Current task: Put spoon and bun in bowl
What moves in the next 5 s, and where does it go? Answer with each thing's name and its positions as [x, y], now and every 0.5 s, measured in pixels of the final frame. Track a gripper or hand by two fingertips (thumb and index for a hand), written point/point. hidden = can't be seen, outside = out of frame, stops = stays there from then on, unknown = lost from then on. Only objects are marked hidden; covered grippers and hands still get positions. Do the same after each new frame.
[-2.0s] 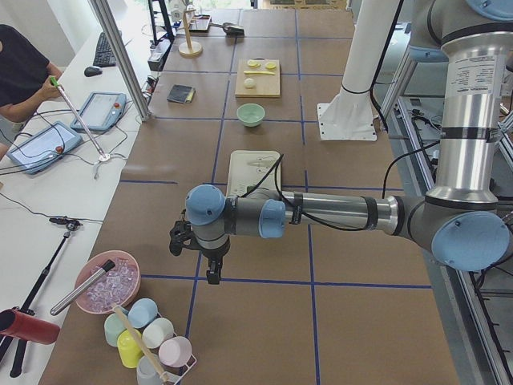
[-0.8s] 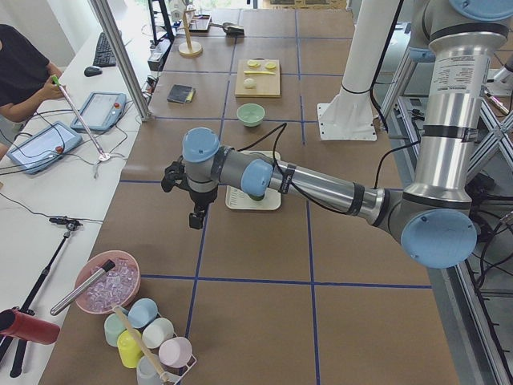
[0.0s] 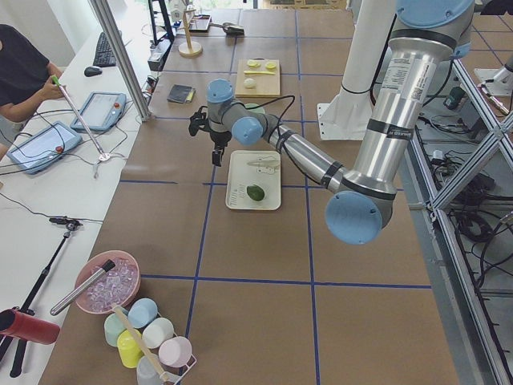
white spoon: [263, 164] [263, 164] [263, 164] [263, 164] [263, 164] [263, 164] [262, 163] [262, 162] [255, 155] [246, 144] [244, 138]
robot's left gripper: [219, 165]/[225, 147] [237, 159]/[240, 143] [249, 161]/[249, 146] [253, 166]/[253, 152] [255, 167]/[255, 154] [258, 169]/[258, 156] [258, 168]/[258, 159] [258, 164]/[258, 162] [251, 160]/[251, 157] [238, 143]/[238, 140] [236, 137]/[236, 134]
robot's right gripper: [246, 2]/outside [242, 10]/[242, 5] [240, 20]/[242, 15] [241, 25]/[243, 20] [241, 28]/[243, 22] [242, 29]/[243, 24] [241, 29]/[243, 24] [241, 29]/[243, 24] [243, 35]/[244, 30] [245, 54]/[246, 46] [248, 73]/[249, 64]

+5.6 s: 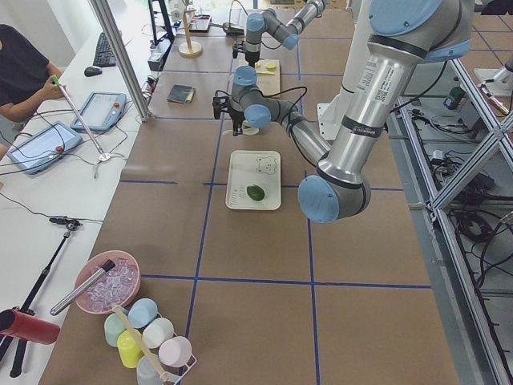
white spoon: [242, 132] [241, 132] [239, 126] [236, 119] [236, 115] [240, 115] [244, 116] [246, 116] [246, 116] [246, 116] hidden
human hand on the right: [56, 83]/[63, 90] [56, 83]/[63, 90] [56, 83]/[63, 90] [56, 83]/[63, 90] [49, 76]/[55, 80] [30, 54]/[33, 53] [11, 33]/[11, 26] [3, 22]/[1, 13] stops
robot's left gripper: [236, 136]/[235, 132] [235, 135]/[235, 132] [234, 134]/[234, 131] [231, 124]/[231, 121] [230, 115]/[229, 112] [235, 113]/[234, 110] [240, 112]/[239, 109] [242, 116]/[240, 101] [235, 122]/[234, 104] [225, 129]/[227, 112] [214, 141]/[219, 124]
robot's right gripper: [251, 83]/[251, 73] [251, 86]/[252, 76] [250, 87]/[251, 78] [250, 84]/[250, 82] [247, 77]/[247, 76] [246, 71]/[246, 70] [245, 68]/[245, 67] [244, 68]/[244, 67] [246, 77]/[246, 76] [246, 93]/[247, 93] [248, 101]/[248, 100]

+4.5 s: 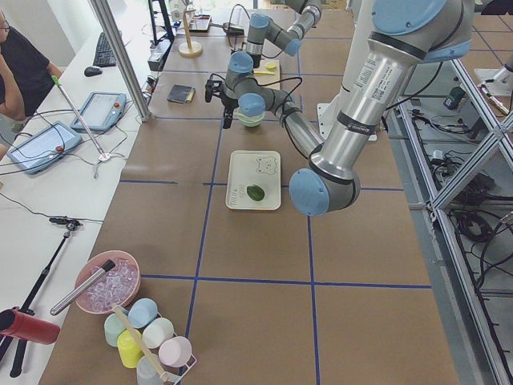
white bun: hidden hidden hidden [250, 102] [249, 106] [251, 109] [254, 112] [257, 115] stops
human hand on the right: [4, 24]/[2, 14] [3, 24]/[1, 15] [2, 25]/[0, 18] [5, 33]/[6, 30] [12, 48]/[18, 52] [24, 60]/[32, 65] [38, 70]/[46, 76] [52, 80]/[60, 86] [57, 83]/[65, 89] stops
robot's left gripper: [226, 128]/[227, 111] [215, 140]/[219, 123] [203, 155]/[210, 139] [196, 171]/[205, 155] [191, 179]/[202, 163] [188, 189]/[200, 173] [184, 221]/[198, 201] [197, 241]/[210, 218] [206, 250]/[219, 226] [208, 250]/[221, 226] [210, 253]/[222, 228]
robot's right gripper: [246, 93]/[247, 92] [248, 100]/[248, 100] [247, 104]/[248, 101] [247, 105]/[249, 99] [248, 107]/[250, 100] [249, 107]/[250, 101] [247, 103]/[249, 96] [244, 78]/[243, 68] [245, 46]/[242, 37] [251, 19]/[247, 12] [257, 5]/outside

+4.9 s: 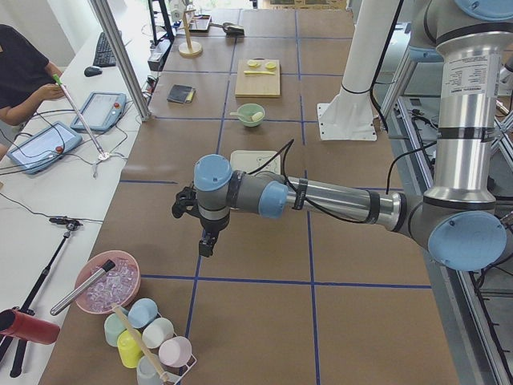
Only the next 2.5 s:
robot's left gripper: [209, 253]/[222, 228] [213, 258]/[224, 232] [221, 276]/[228, 248] [224, 282]/[230, 253] stops

